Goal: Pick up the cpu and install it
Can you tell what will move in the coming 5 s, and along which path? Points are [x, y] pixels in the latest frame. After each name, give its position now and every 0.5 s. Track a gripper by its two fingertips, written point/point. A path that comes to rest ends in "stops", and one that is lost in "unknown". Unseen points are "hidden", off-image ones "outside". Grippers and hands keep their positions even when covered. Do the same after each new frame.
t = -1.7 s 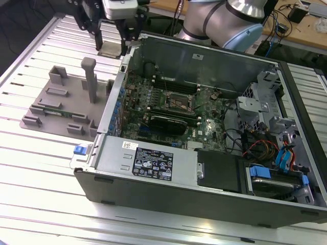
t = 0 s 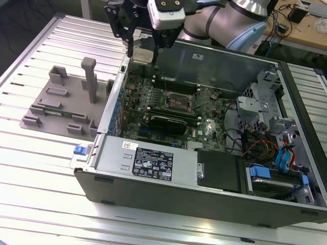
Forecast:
square silver CPU: [142, 56] [153, 58] [162, 61] [165, 63] [168, 65] [170, 67] [173, 71] [175, 74] [178, 76] [180, 78] [182, 80]
black two-finger gripper: [130, 56]/[153, 62] [141, 58]/[164, 64] [150, 60]/[174, 65] [153, 62]/[177, 67] [156, 64]/[179, 70] [158, 67]/[182, 72] [161, 71]/[184, 76] [164, 74]/[186, 78] [167, 76]/[189, 80] [169, 78]/[191, 83] [171, 80]/[192, 84]

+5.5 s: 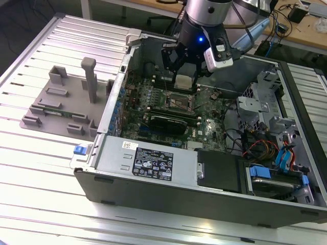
square silver CPU: [183, 82] [184, 84] [184, 85] [184, 86] [184, 87] stops
black two-finger gripper: [173, 82]/[194, 86] [174, 83]/[194, 88] [175, 85]/[195, 89] [174, 86]/[194, 90] [174, 87]/[193, 91] [173, 88]/[193, 92] stops

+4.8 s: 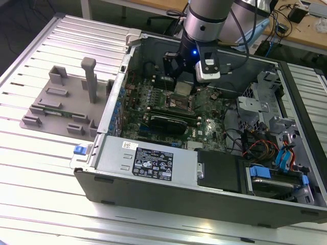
black two-finger gripper: [173, 87]/[192, 94] [174, 87]/[191, 95] [175, 87]/[191, 95] [175, 86]/[190, 96] [176, 86]/[189, 97] [177, 86]/[188, 97] [178, 85]/[186, 98] [179, 85]/[186, 99] [180, 85]/[185, 99] stops

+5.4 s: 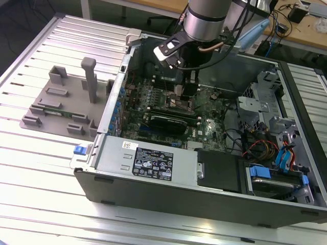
square silver CPU: [182, 91] [182, 93] [182, 94] [182, 96] [181, 97] [181, 97] [180, 98] [180, 99] stops
black two-finger gripper: [183, 86]/[182, 100] [183, 87]/[182, 102] [182, 89]/[182, 103] [182, 91]/[182, 104] [182, 91]/[181, 105] [182, 92]/[181, 105] [181, 93]/[181, 106] [180, 94]/[180, 107] stops

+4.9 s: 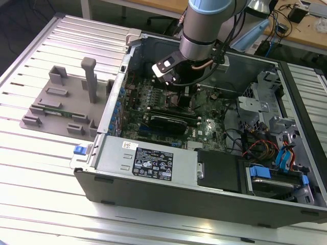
black two-finger gripper: [179, 95]/[179, 108] [179, 95]/[179, 108] [179, 95]/[179, 108] [179, 95]/[179, 108] [180, 95]/[179, 109] [181, 93]/[180, 107] [182, 89]/[181, 105] [182, 91]/[181, 103] [182, 93]/[181, 102] [182, 95]/[181, 101] [182, 97]/[181, 100]

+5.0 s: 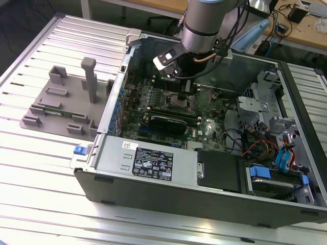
black two-finger gripper: [182, 97]/[181, 100] [182, 98]/[181, 100] [181, 98]/[181, 101] [181, 99]/[181, 101] [181, 99]/[180, 102] [183, 95]/[182, 97] [185, 90]/[184, 93] [186, 88]/[185, 90] [186, 88]/[185, 90] [187, 84]/[186, 87] [188, 82]/[187, 84]

